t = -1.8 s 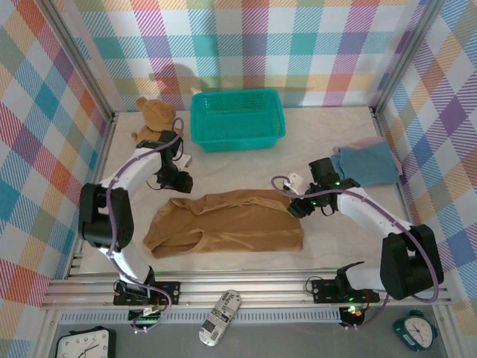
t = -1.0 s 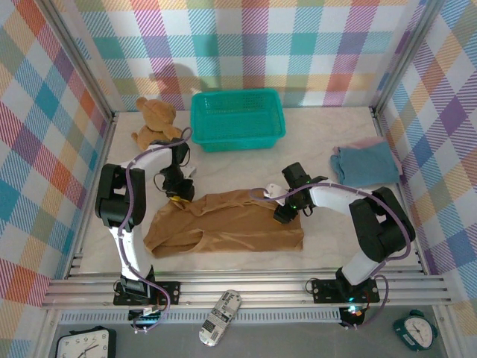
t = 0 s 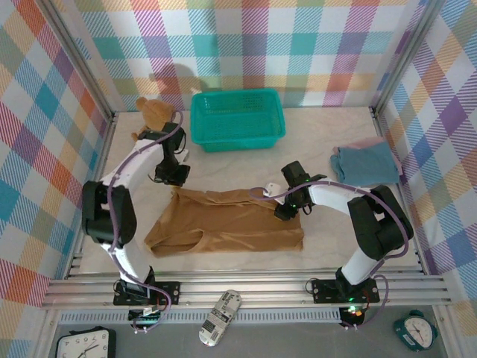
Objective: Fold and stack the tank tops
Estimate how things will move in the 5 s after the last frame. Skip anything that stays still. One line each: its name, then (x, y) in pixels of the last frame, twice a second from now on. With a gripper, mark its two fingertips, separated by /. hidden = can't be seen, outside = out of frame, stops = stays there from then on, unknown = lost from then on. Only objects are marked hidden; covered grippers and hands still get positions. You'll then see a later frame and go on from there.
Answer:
brown tank top: (227, 222) (228, 223) (230, 223) (231, 222) (232, 222) (233, 221) (234, 221) (237, 225) stops
robot's left gripper: (178, 186)/(179, 186) (178, 215)/(181, 216) (178, 207)/(187, 207) (177, 206)/(184, 206) (175, 209)/(181, 210) (176, 213)/(176, 213) (163, 189)/(164, 189) (159, 207)/(159, 207) (159, 207)/(170, 208) (219, 200)/(232, 203) (283, 231)/(294, 241)
robot's right gripper: (278, 214)/(281, 207) (279, 214)/(282, 207) (284, 213)/(287, 206) (284, 213)/(287, 206) (285, 212)/(288, 206) (285, 212)/(288, 206) (287, 211)/(290, 205) (292, 212)/(295, 206) (301, 202)/(311, 195) (302, 199)/(313, 199) (304, 200)/(307, 200)

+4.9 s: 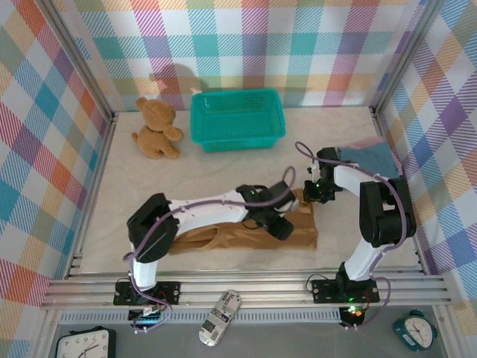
brown tank top: (239, 224) (238, 224) (231, 224) (224, 224) (219, 226) (215, 227) (212, 229) stops
robot's left gripper: (274, 224)/(286, 233) (303, 237)/(311, 250) (305, 242)/(306, 242) (282, 219)/(283, 220) (225, 240)/(226, 240) (199, 245)/(205, 245) (199, 237)/(212, 237) (203, 241)/(213, 243) (191, 241)/(199, 242) (186, 240)/(195, 242) (187, 240)/(196, 241)
robot's right gripper: (306, 200)/(309, 200) (299, 202)/(301, 202) (306, 200)/(307, 201) (284, 194)/(285, 194) (237, 196)/(238, 197) (218, 202)/(225, 203) (240, 192)/(247, 193) (232, 212)/(240, 213) (225, 204)/(234, 207) (231, 210)/(241, 213) (220, 201)/(228, 205)

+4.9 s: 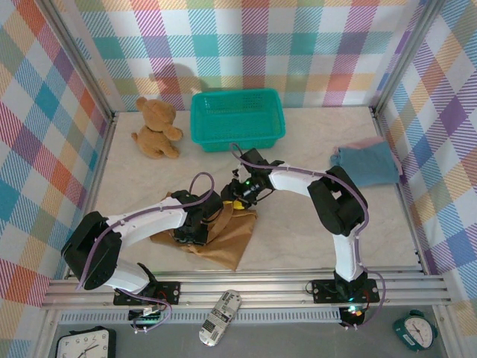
brown tank top: (208, 230) (208, 230) (207, 230) (203, 230) (199, 230) (206, 230) (227, 235) (223, 241) (221, 236) (233, 228) (257, 227)
robot's left gripper: (187, 240)/(196, 242) (190, 238)/(200, 240) (189, 244)/(199, 246) (174, 241)/(183, 242) (213, 244)/(228, 249) (217, 261)/(220, 263) (267, 249)/(267, 249) (245, 241)/(246, 241) (209, 247)/(209, 247) (261, 222)/(261, 222) (288, 225)/(288, 225)
robot's right gripper: (221, 203)/(230, 207) (212, 198)/(219, 202) (214, 200)/(219, 204) (222, 189)/(231, 193) (242, 219)/(254, 221) (245, 224)/(246, 224) (276, 209)/(277, 209) (246, 201)/(246, 201) (208, 201)/(209, 201) (262, 175)/(263, 176) (285, 180)/(286, 180)

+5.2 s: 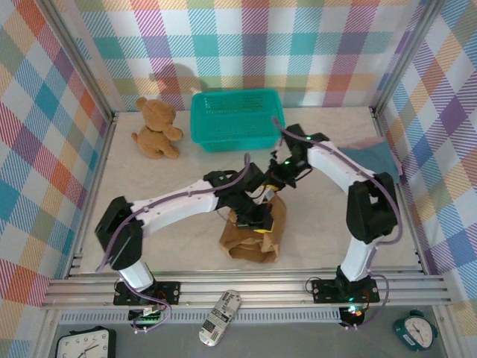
brown tank top: (256, 230) (238, 235) (223, 233) (222, 231) (222, 229) (220, 230) (217, 232) (217, 234) (260, 196) (322, 161) (353, 159)
robot's left gripper: (270, 231)/(270, 231) (223, 238)/(225, 237) (192, 243)/(201, 242) (188, 245)/(201, 243) (194, 219)/(204, 219) (184, 212)/(198, 210) (188, 239)/(202, 235) (195, 240)/(198, 239) (238, 200)/(239, 199) (307, 168)/(308, 167) (337, 170)/(338, 170)
robot's right gripper: (263, 188)/(263, 189) (229, 201)/(229, 202) (225, 193)/(233, 196) (230, 216)/(239, 213) (239, 219)/(247, 216) (240, 211)/(254, 205) (226, 224)/(241, 218) (226, 225)/(228, 224) (268, 184)/(268, 185) (337, 148)/(338, 148) (368, 142)/(369, 142)

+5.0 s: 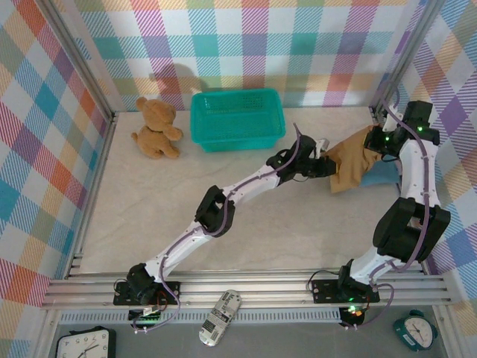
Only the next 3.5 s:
brown tank top: (353, 159) (361, 151) (354, 162) (350, 171) (348, 174) stops
robot's left gripper: (336, 170)/(338, 170) (346, 164)/(347, 164) (340, 166)/(341, 166) (332, 178)/(333, 178) (323, 180)/(328, 178) (312, 173)/(321, 171) (286, 165)/(299, 164) (171, 182)/(195, 180)
robot's right gripper: (368, 142)/(368, 142) (377, 132)/(378, 132) (370, 149)/(370, 149) (363, 165)/(366, 166) (373, 150)/(385, 153) (359, 174)/(362, 176) (367, 167)/(375, 173) (336, 171)/(357, 180)

